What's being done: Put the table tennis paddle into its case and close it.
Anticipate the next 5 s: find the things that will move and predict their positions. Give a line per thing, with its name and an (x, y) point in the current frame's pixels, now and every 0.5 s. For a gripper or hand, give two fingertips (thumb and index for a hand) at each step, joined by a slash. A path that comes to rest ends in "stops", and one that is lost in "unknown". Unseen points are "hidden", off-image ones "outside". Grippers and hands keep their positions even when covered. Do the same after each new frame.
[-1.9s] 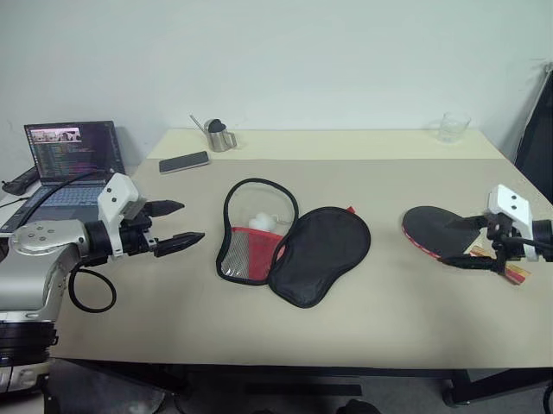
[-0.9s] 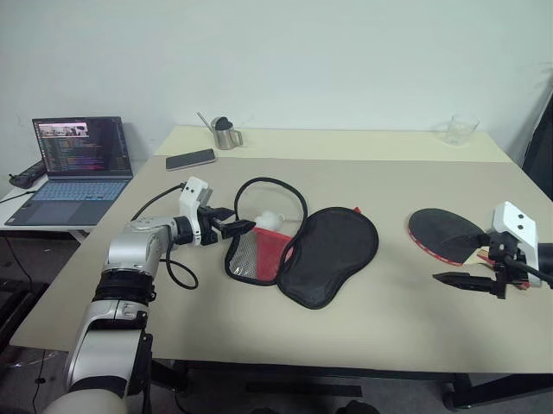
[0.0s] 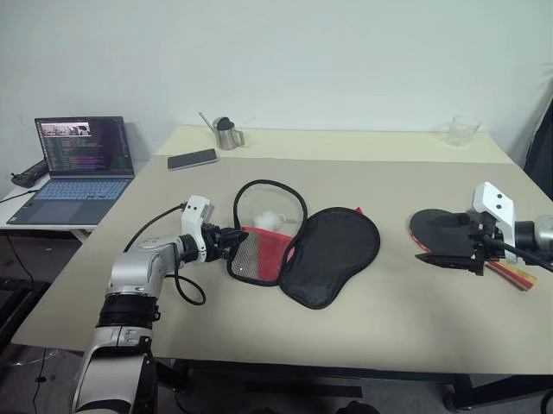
black and red paddle case: (302, 246) (300, 236) (318, 216) (317, 216) (316, 218) (314, 218) (310, 218) (305, 218) (303, 218) (298, 219) (294, 220)
table tennis paddle: (461, 245) (461, 245) (465, 246) (466, 247) (466, 247) (463, 245) (458, 243) (453, 241) (450, 240) (441, 238) (436, 233)
white plush zipper charm: (269, 223) (269, 222) (285, 209) (286, 215) (285, 215) (282, 216) (278, 216) (274, 216) (273, 216) (268, 218) (265, 219)
left gripper: (249, 234)/(243, 231) (241, 225)/(239, 223) (277, 222)/(269, 212) (281, 231)/(270, 222) (280, 225)/(270, 227) (267, 266)/(252, 244) (269, 272)/(251, 243) (272, 271)/(255, 242) (274, 272)/(256, 242) (273, 274)/(255, 244) (270, 273)/(251, 243)
right gripper: (415, 256)/(431, 222) (408, 259)/(423, 224) (404, 258)/(414, 224) (408, 260)/(415, 227) (428, 244)/(435, 215) (455, 232)/(478, 213) (483, 254)/(507, 234) (478, 263)/(499, 241) (468, 266)/(487, 242) (455, 258)/(471, 244) (455, 253)/(464, 244)
human hand: outside outside outside outside outside outside outside (63, 361)/(110, 372) (126, 293)/(178, 332) (174, 261)/(219, 301) (93, 235)/(164, 295)

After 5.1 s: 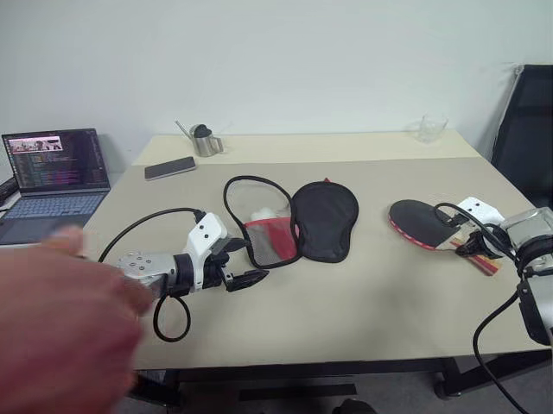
table tennis paddle: (435, 232) (399, 192) (334, 205) (335, 210) (334, 213) (334, 213) (334, 209) (333, 216) stops
left gripper: (270, 273)/(251, 242) (274, 270)/(255, 241) (278, 268)/(259, 238) (277, 272)/(258, 241) (277, 268)/(258, 239) (280, 270)/(262, 240) (280, 270)/(262, 240) (282, 267)/(264, 237) (283, 268)/(266, 238) (283, 270)/(266, 240) (281, 272)/(263, 242)
right gripper: (455, 252)/(463, 244) (418, 214)/(426, 207) (353, 229)/(359, 223) (352, 233)/(359, 226) (347, 239)/(356, 232) (351, 243)/(359, 236) (354, 230)/(360, 225) (353, 210)/(357, 206) (347, 220)/(352, 216) (339, 231)/(345, 226) (336, 238)/(345, 231)

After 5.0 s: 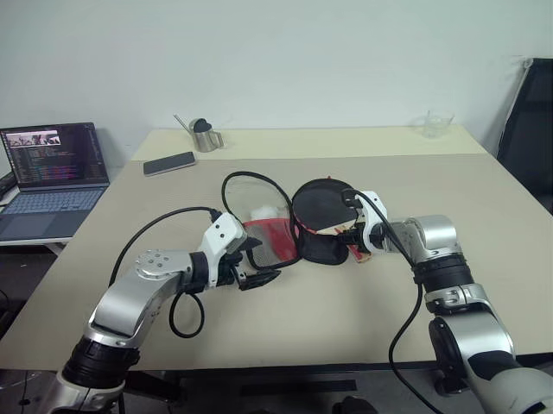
black and red paddle case: (291, 219) (291, 217) (302, 217) (300, 220) (300, 220) (300, 220) (300, 220) (302, 221) (298, 221) stops
table tennis paddle: (329, 215) (331, 207) (340, 206) (340, 216) (341, 216) (343, 210) (348, 193) (332, 186) (328, 194) (324, 200) (326, 203)
right gripper: (336, 238)/(345, 231) (339, 228)/(347, 221) (349, 229)/(358, 223) (340, 245)/(353, 229) (351, 241)/(359, 232) (355, 234)/(363, 227) (355, 214)/(364, 209) (329, 207)/(340, 203) (324, 214)/(335, 210) (320, 220)/(331, 215) (320, 223)/(333, 218)

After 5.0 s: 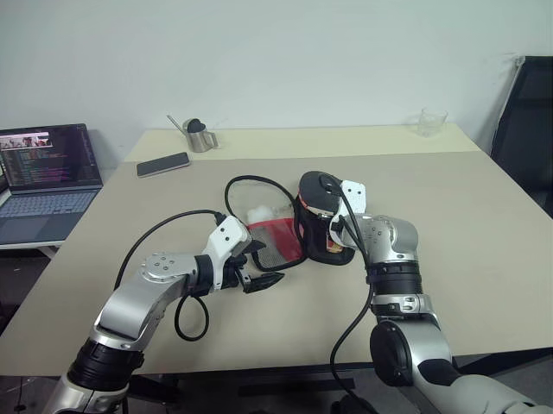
black and red paddle case: (296, 221) (296, 221) (296, 221) (296, 221) (297, 221) (301, 220) (306, 219) (324, 216) (334, 221) (339, 222) (333, 221)
table tennis paddle: (326, 203) (328, 206) (331, 208) (331, 210) (332, 213) (335, 214) (337, 214) (338, 215) (336, 215) (341, 215) (335, 215)
left gripper: (285, 274)/(266, 246) (285, 275)/(266, 246) (285, 275)/(266, 246) (285, 274)/(267, 245) (286, 268)/(268, 240) (280, 253)/(268, 234) (275, 238)/(269, 228) (293, 209)/(290, 205) (321, 178)/(317, 174) (277, 224)/(262, 202) (267, 243)/(249, 215)
right gripper: (320, 223)/(333, 218) (322, 226)/(335, 221) (324, 227)/(337, 223) (321, 227)/(340, 222) (316, 227)/(345, 219) (322, 226)/(345, 211) (329, 225)/(345, 203) (349, 216)/(363, 191) (394, 184)/(419, 172) (357, 225)/(372, 228) (344, 229)/(357, 242)

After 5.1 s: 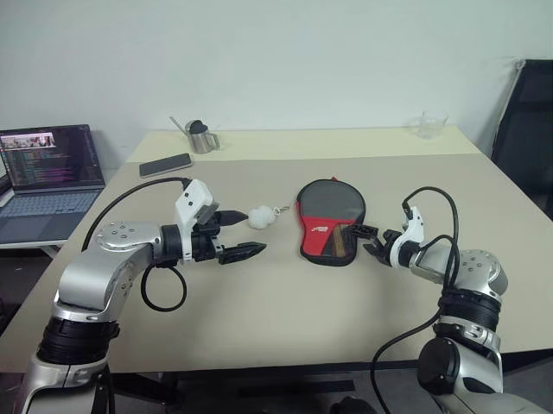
black and red paddle case: (331, 221) (321, 221) (321, 221) (322, 230) (326, 256) (327, 278) (327, 289) stops
table tennis paddle: (333, 215) (323, 215) (322, 215) (324, 224) (327, 248) (329, 268) (329, 278) (330, 280) stops
white plush zipper charm: (262, 217) (256, 218) (256, 218) (258, 218) (265, 216) (273, 216) (276, 222) (280, 220) (278, 220) (277, 220) (282, 221)
left gripper: (266, 246)/(249, 216) (268, 247)/(251, 217) (270, 249)/(253, 220) (272, 249)/(255, 220) (275, 252)/(259, 222) (276, 253)/(262, 223) (276, 253)/(262, 223) (272, 248)/(256, 219) (273, 211)/(250, 192) (293, 224)/(271, 212) (295, 232)/(278, 223)
right gripper: (343, 229)/(356, 242) (323, 233)/(336, 248) (328, 245)/(336, 249) (332, 258)/(337, 263) (341, 290)/(344, 296) (347, 315)/(350, 322) (350, 327)/(353, 334) (366, 326)/(380, 311) (311, 234)/(330, 215) (299, 259)/(321, 245) (301, 263)/(321, 248)

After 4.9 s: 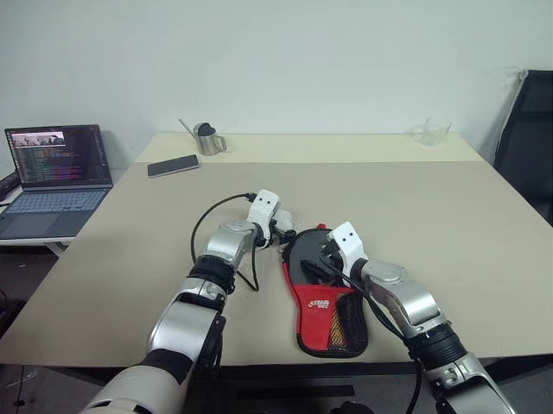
white plush zipper charm: (281, 222) (287, 216) hidden hidden hidden hidden hidden hidden hidden (325, 223) (332, 222)
white handheld controller: hidden hidden (24, 173) (82, 178) (113, 182) (136, 204) (109, 222) (71, 229) hidden hidden hidden
left gripper: (296, 234)/(276, 223) (293, 224)/(285, 219) (292, 231)/(288, 226) (304, 231)/(300, 227) (321, 233)/(317, 229) (339, 241)/(334, 237) (343, 252)/(338, 249) (330, 248)/(326, 241) (322, 245)/(309, 229) (308, 218)/(300, 184) (278, 248)/(269, 215)
right gripper: (301, 262)/(321, 248) (301, 266)/(321, 250) (302, 278)/(325, 261) (302, 287)/(324, 268) (302, 296)/(324, 275) (304, 299)/(326, 279) (303, 300)/(325, 279) (301, 301)/(322, 280) (297, 299)/(319, 278) (295, 298)/(315, 273) (305, 289)/(320, 262)
human hand: outside outside (19, 182)/(9, 150) (84, 198)/(90, 154) (113, 204)/(124, 160) (130, 228)/(157, 189) (102, 243)/(144, 210) (60, 248)/(112, 214) outside outside outside

